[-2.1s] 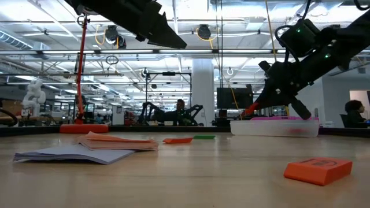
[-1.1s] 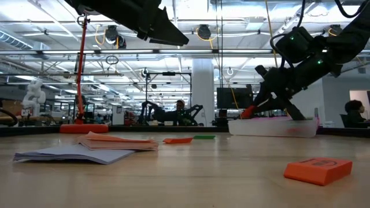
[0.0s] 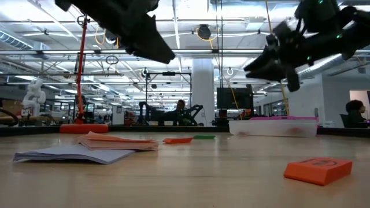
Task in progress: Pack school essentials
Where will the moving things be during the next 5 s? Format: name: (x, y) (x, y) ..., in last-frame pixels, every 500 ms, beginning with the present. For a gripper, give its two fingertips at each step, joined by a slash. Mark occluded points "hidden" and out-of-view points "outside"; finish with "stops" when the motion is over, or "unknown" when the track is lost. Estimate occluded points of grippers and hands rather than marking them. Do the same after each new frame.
orange eraser: (177, 140) (177, 140) (177, 140) (177, 140) (178, 140) (179, 140) (182, 126) (186, 79) (186, 38) (186, 28) (186, 21)
robot's left gripper: (170, 61)/(174, 58) (158, 66)/(163, 61) (175, 99)/(182, 96) (170, 135)/(179, 140) (170, 139)/(176, 142) (170, 141)/(173, 143) (175, 134)/(178, 136) (182, 77)/(184, 74) (182, 29)/(182, 22) (181, 28)/(179, 20) (181, 25)/(179, 17)
robot's right gripper: (247, 76)/(245, 70) (245, 45)/(244, 45) (247, 45)/(245, 45) (249, 45)/(247, 46) (249, 45)/(247, 46) (245, 47)/(243, 46) (239, 61)/(237, 60) (237, 54)/(234, 50) (219, 28)/(215, 21) (205, 27)/(200, 13) (200, 22)/(198, 13)

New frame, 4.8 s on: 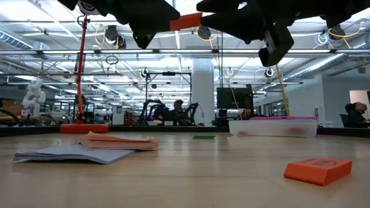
orange eraser: (186, 22) (187, 18) (188, 17) (188, 17) (189, 40) (199, 69) (231, 88) (243, 100) (246, 116) (246, 122) (249, 131)
robot's left gripper: (181, 26)/(179, 18) (182, 23)/(180, 15) (183, 22)/(181, 13) (183, 29)/(183, 13) (165, 35)/(168, 18) (153, 60)/(157, 51) (157, 82)/(161, 77) (169, 87)/(175, 83) stops
robot's right gripper: (201, 22)/(198, 11) (199, 23)/(197, 15) (197, 18)/(196, 16) (197, 17)/(196, 16) (198, 40)/(198, 39) (203, 70)/(203, 69) (239, 83)/(238, 82) (249, 95)/(248, 94) (249, 113)/(248, 112) (249, 121)/(245, 118) (252, 109)/(246, 104)

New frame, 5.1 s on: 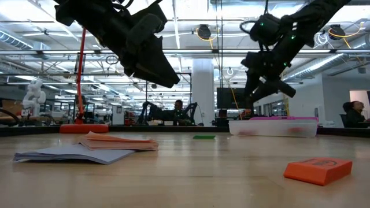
green eraser: (204, 137) (204, 137) (204, 137) (204, 137) (204, 137) (204, 137) (204, 137) (203, 137) (208, 122) (223, 100) (238, 99)
robot's left gripper: (173, 85)/(179, 82) (176, 88)/(181, 86) (178, 92)/(181, 90) (179, 91)/(182, 89) (179, 91)/(182, 89) (179, 90)/(183, 88) (180, 90)/(183, 87) (180, 90)/(183, 87) (181, 88)/(185, 85) (182, 87)/(185, 84) (183, 85)/(186, 81)
robot's right gripper: (250, 102)/(244, 98) (245, 82)/(243, 80) (236, 75)/(235, 77) (216, 98)/(216, 99) (207, 123)/(208, 121) (208, 137)/(208, 133) (209, 139)/(209, 138) (210, 138)/(210, 138) (212, 119)/(212, 119) (227, 97)/(227, 97) (241, 98)/(242, 97)

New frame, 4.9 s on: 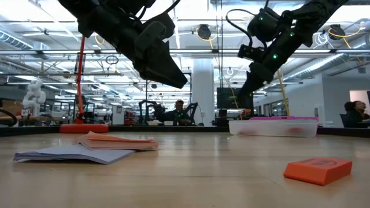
green eraser: (236, 97) (249, 108) (259, 115) hidden hidden hidden hidden hidden hidden hidden hidden
robot's left gripper: (183, 86)/(186, 82) (183, 84)/(187, 80) (183, 84)/(187, 80) (186, 81)/(190, 76) (186, 80)/(190, 75) (187, 79)/(191, 73) (185, 74)/(190, 68) (178, 65)/(184, 55) (175, 63)/(180, 54) stops
robot's right gripper: (239, 96)/(239, 95) (253, 106)/(253, 105) (264, 111)/(264, 111) (269, 119)/(269, 118) (267, 116)/(268, 115) (263, 93)/(261, 92) (271, 72)/(263, 76) (307, 44)/(279, 57) (344, 75)/(282, 87) outside/(291, 132) (362, 176)/(293, 164)

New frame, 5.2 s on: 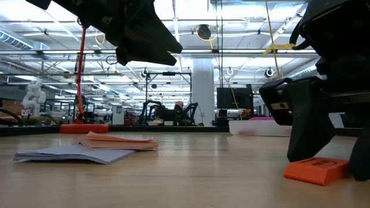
orange eraser with black logo: (319, 170) (315, 159) (309, 132) (281, 53) (255, 38) (242, 64) (249, 94) (255, 112) (256, 123) (255, 131) (255, 131)
robot's left gripper: (176, 62)/(181, 51) (176, 62)/(182, 51) (176, 62)/(181, 51) (176, 62)/(181, 51) (176, 62)/(181, 51) (176, 62)/(181, 52) (176, 62)/(181, 51) (178, 60)/(183, 49) (178, 60)/(184, 48) (178, 59)/(183, 48) (160, 76)/(164, 67)
robot's right gripper: (352, 177)/(298, 166) (340, 176)/(309, 169) (332, 131)/(305, 129) (288, 46)/(275, 50) (262, 31)/(256, 34) (244, 64)/(244, 64) (251, 91)/(252, 91) (259, 112)/(260, 111) (261, 118)/(262, 118) (260, 119)/(263, 117) (255, 100)/(257, 100)

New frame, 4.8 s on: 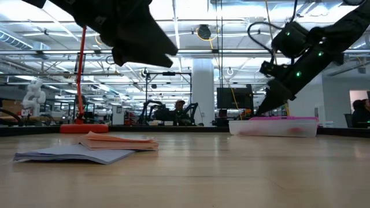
robot's left gripper: (172, 64)/(177, 53) (142, 88)/(144, 80) (102, 105)/(101, 99) (71, 132)/(54, 134) (96, 124)/(75, 133) (102, 132)/(85, 140) (97, 145)/(96, 145) (126, 120)/(124, 121) (102, 125)/(100, 126) (105, 135)/(103, 136) (113, 134)/(112, 135)
robot's right gripper: (258, 112)/(261, 112) (250, 85)/(251, 86) (237, 72)/(235, 73) (217, 84)/(213, 84) (209, 99)/(205, 98) (208, 97)/(204, 96) (208, 96)/(204, 96) (211, 95)/(205, 94) (183, 94)/(177, 92) (159, 124)/(153, 114) (160, 136)/(151, 123)

